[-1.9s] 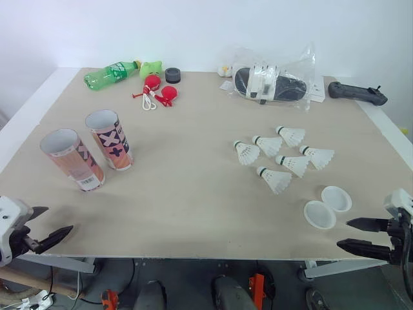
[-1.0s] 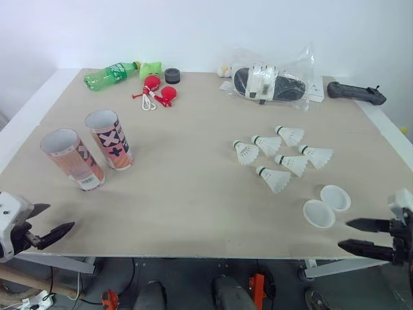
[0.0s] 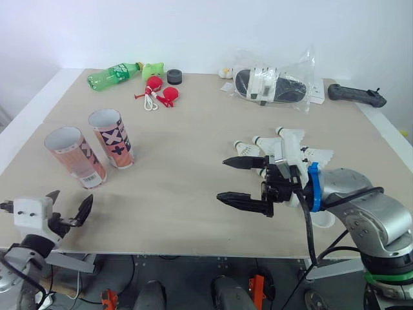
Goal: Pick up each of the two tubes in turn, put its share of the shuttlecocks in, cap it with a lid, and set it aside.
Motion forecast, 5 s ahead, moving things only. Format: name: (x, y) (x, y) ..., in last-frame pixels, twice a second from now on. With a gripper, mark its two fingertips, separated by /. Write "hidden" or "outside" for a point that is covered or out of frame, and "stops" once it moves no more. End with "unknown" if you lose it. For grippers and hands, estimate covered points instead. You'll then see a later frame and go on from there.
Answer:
pink shuttlecock tube: (75, 161) (75, 161) (77, 160) (77, 157) (74, 155) (66, 165) (116, 192) (154, 180) (164, 179) (173, 178) (177, 177)
pink shuttlecock tube: (110, 140) (110, 140) (110, 140) (110, 140) (110, 140) (108, 140) (114, 138) (106, 139) (113, 138) (120, 136) (120, 136)
white shuttlecock: (275, 179) (275, 179) (275, 179) (275, 179) (275, 179) (275, 179) (277, 180) (277, 180) (281, 180) (278, 180) (253, 176)
white shuttlecock: (246, 152) (246, 152) (246, 152) (246, 152) (246, 152) (246, 152) (248, 152) (248, 152) (252, 152) stops
white shuttlecock: hidden (294, 165) (294, 165) (294, 165) (294, 165) (294, 165) hidden (298, 165) (301, 165) stops
left gripper: (60, 191)/(92, 194) (67, 187)/(99, 188) (72, 179)/(104, 179) (74, 170)/(106, 169) (73, 166)/(104, 165) (67, 177)/(99, 176) (103, 201)/(128, 220) (137, 185)/(150, 208) (146, 183)/(157, 205) (154, 181)/(163, 203) (158, 181)/(167, 202)
right gripper: (223, 162)/(216, 196) (220, 162)/(214, 196) (218, 162)/(212, 196) (217, 162)/(211, 196) (217, 162)/(211, 196) (217, 165)/(212, 199) (243, 160)/(234, 189) (280, 163)/(253, 181) (285, 174)/(258, 189) (283, 182)/(259, 195) (258, 180)/(241, 190)

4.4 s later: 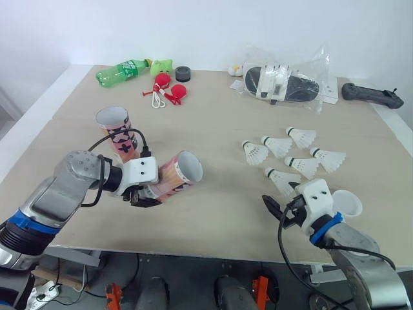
pink shuttlecock tube: (172, 178) (176, 177) (180, 177) (183, 177) stops
white shuttlecock: (283, 180) (258, 177) (232, 173) (212, 170) hidden hidden hidden hidden hidden hidden hidden
white shuttlecock: (255, 152) (255, 152) (255, 152) (255, 152) (255, 152) (255, 152) (255, 152) (240, 134) (225, 148) hidden hidden
left gripper: (154, 181)/(163, 203) (157, 181)/(166, 202) (161, 180)/(170, 202) (164, 180)/(172, 201) stops
right gripper: (288, 183)/(262, 196) (263, 180)/(245, 191) (238, 178)/(227, 186) (222, 174)/(216, 182) (243, 163)/(229, 178) (256, 161)/(235, 178) (248, 152)/(235, 160) (235, 138)/(230, 141) (225, 156)/(221, 160) (209, 158)/(208, 182) (242, 158)/(233, 184)

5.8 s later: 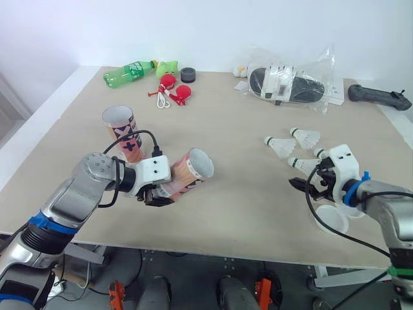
pink shuttlecock tube: (185, 176) (185, 176) (185, 176) (187, 176) (188, 176) (188, 176) (188, 176) (189, 176) (201, 171) (214, 164) (214, 169)
white shuttlecock: (307, 167) (307, 165) (291, 135) (253, 149) (216, 162) hidden hidden (201, 168) (207, 159) (216, 148) (215, 154)
left gripper: (166, 180)/(175, 201) (166, 180)/(175, 202) (166, 181)/(176, 203) (168, 181)/(177, 203) (169, 181)/(178, 203) (169, 181)/(178, 203) (168, 181)/(178, 203) (170, 181)/(179, 203) (187, 177)/(200, 197) (208, 172)/(225, 189) (208, 176)/(224, 193)
right gripper: (313, 161)/(288, 180) (303, 167)/(297, 170) (284, 145)/(281, 149) (254, 148)/(253, 159) (224, 152)/(225, 170) (205, 158)/(207, 174) (193, 166)/(195, 172) (195, 161)/(196, 165) (248, 161)/(250, 176) (312, 163)/(316, 193) (316, 177)/(318, 198)

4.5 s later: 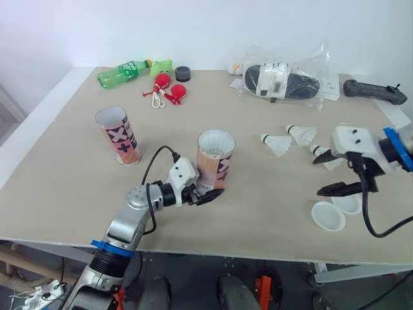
pink shuttlecock tube: (214, 164) (214, 169) (213, 173) (213, 176) (215, 174) stops
white shuttlecock: (216, 148) (215, 154) (215, 160) (215, 162) (216, 160) (218, 160) hidden hidden hidden hidden hidden
white plastic lid: (328, 216) (328, 215) (327, 214) (315, 202) (265, 161) (228, 143) (221, 146) (222, 149) (222, 152) stops
left gripper: (208, 172)/(225, 189) (208, 176)/(224, 193) (207, 180)/(223, 198) (206, 182)/(223, 199) (208, 180)/(225, 197) stops
right gripper: (312, 163)/(316, 193) (316, 177)/(318, 198) (319, 191)/(320, 202) (310, 186)/(309, 191) (260, 144)/(259, 150) (225, 124)/(224, 131) (217, 125)/(219, 136) (215, 126)/(220, 143) (213, 126)/(222, 150) (211, 134)/(220, 155) (211, 145)/(216, 158)

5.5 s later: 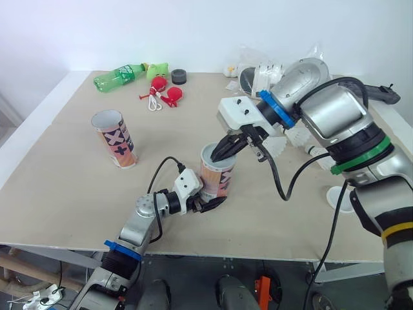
pink shuttlecock tube: (217, 174) (219, 173) (216, 176) (214, 175) (213, 173) (209, 168) (222, 153) (257, 127) (384, 138) (409, 152) (410, 167)
white plastic lid: (218, 155) (220, 155) (217, 158) (216, 158) (214, 155) (210, 150) (226, 133) (267, 103) hidden hidden hidden
left gripper: (210, 180)/(227, 197) (212, 180)/(229, 198) (208, 178)/(226, 201) (202, 180)/(216, 205) (189, 184)/(201, 209) (183, 186)/(195, 211) (183, 181)/(196, 205) (187, 169)/(203, 191) (238, 139)/(255, 166) (253, 136)/(269, 166) (258, 141)/(274, 171)
right gripper: (210, 157)/(212, 161) (213, 138)/(215, 147) (257, 138)/(252, 163) (232, 181)/(221, 206) (222, 179)/(206, 201) (211, 174)/(192, 191) (219, 159)/(196, 172) (248, 134)/(221, 145) (374, 142)/(349, 146) (402, 152)/(379, 153) (406, 163)/(383, 162)

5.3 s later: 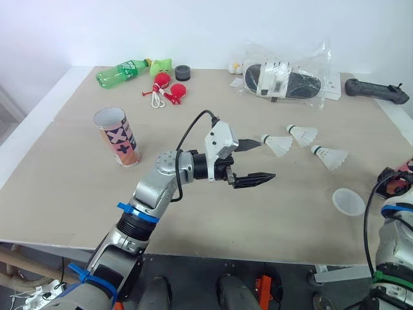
pink shuttlecock tube: (410, 176) (405, 177) (399, 176) (398, 169) (404, 180) (402, 179) stops
pink shuttlecock tube: (118, 136) (118, 136) (117, 137) (117, 138) (124, 134) (123, 134) (123, 134) (121, 130) (131, 136) (149, 147) (160, 154)
left gripper: (262, 144)/(276, 175) (261, 144)/(275, 174) (249, 143)/(264, 172) (194, 144)/(215, 164) (122, 155)/(153, 160) (118, 154)/(146, 155) (114, 152)/(139, 150) (118, 144)/(143, 143) (127, 146)/(148, 150) (140, 154)/(155, 169) (147, 159)/(159, 180)
right gripper: (408, 169)/(386, 168) (404, 174)/(381, 173) (393, 176)/(361, 179) (330, 164)/(300, 173) (238, 154)/(228, 184) (225, 153)/(215, 183) (212, 152)/(203, 182) (211, 152)/(201, 182) (230, 149)/(217, 175) (263, 145)/(244, 164) (283, 143)/(260, 157)

